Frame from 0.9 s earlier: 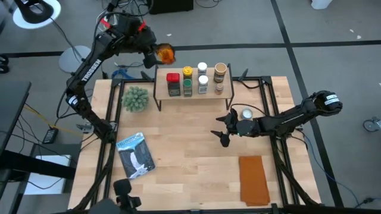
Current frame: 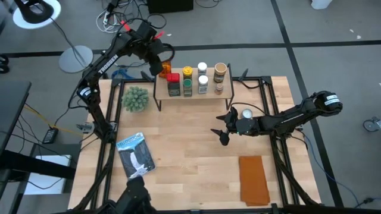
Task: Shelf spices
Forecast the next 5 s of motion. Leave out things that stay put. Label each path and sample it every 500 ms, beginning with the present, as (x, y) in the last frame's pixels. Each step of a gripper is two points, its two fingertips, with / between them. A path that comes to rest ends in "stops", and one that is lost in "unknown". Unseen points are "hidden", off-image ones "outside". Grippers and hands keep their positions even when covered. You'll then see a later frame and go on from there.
robot's left gripper: (161, 63)/(161, 63) (161, 66)/(162, 66) (161, 64)/(162, 67) (158, 57)/(159, 60) (162, 68)/(162, 71) (159, 99)/(160, 103) (156, 119)/(156, 123) (152, 118)/(152, 121) (150, 117)/(150, 121) (151, 117)/(151, 121) (151, 121)/(151, 124)
robot's right gripper: (211, 129)/(216, 118) (211, 129)/(216, 118) (211, 129)/(216, 118) (211, 129)/(216, 118) (211, 129)/(216, 118) (210, 127)/(215, 115) (221, 122)/(224, 110) (231, 120)/(234, 110) (233, 118)/(237, 108) (236, 123)/(238, 113) (239, 132)/(239, 121)

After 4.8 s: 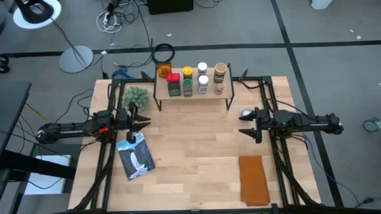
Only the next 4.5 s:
robot's right gripper: (238, 130)/(239, 119) (239, 134)/(239, 122) (240, 135)/(239, 123) (237, 137)/(236, 125) stops

